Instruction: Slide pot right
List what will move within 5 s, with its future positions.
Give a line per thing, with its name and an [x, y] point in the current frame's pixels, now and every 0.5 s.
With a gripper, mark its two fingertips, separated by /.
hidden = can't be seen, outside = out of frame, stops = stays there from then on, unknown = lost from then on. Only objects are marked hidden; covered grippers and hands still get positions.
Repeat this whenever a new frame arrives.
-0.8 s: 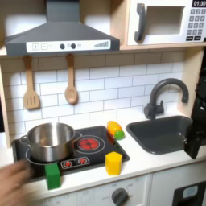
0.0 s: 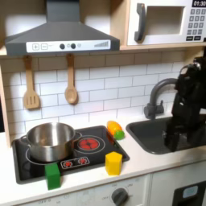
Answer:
gripper: [170, 148]/[188, 143] [144, 138]/[162, 133] [121, 129]/[138, 125] [98, 127]/[114, 123] [82, 123]/[99, 120] [69, 121]/[86, 118] [58, 122]/[74, 119] [52, 124]/[68, 122] [49, 129]/[65, 127] [47, 135]/[63, 133] [49, 141]/[65, 138]

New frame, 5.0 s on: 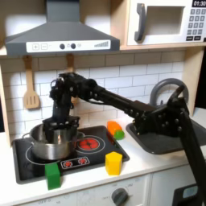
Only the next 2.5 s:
steel pot: [53, 140] [61, 140] [72, 140] [83, 140] [90, 140] [92, 141]
gripper: [49, 141]/[65, 138] [57, 142]/[73, 140] [68, 140]/[84, 137] [81, 139]/[97, 137] [89, 138]/[105, 136] [92, 132]/[109, 130]

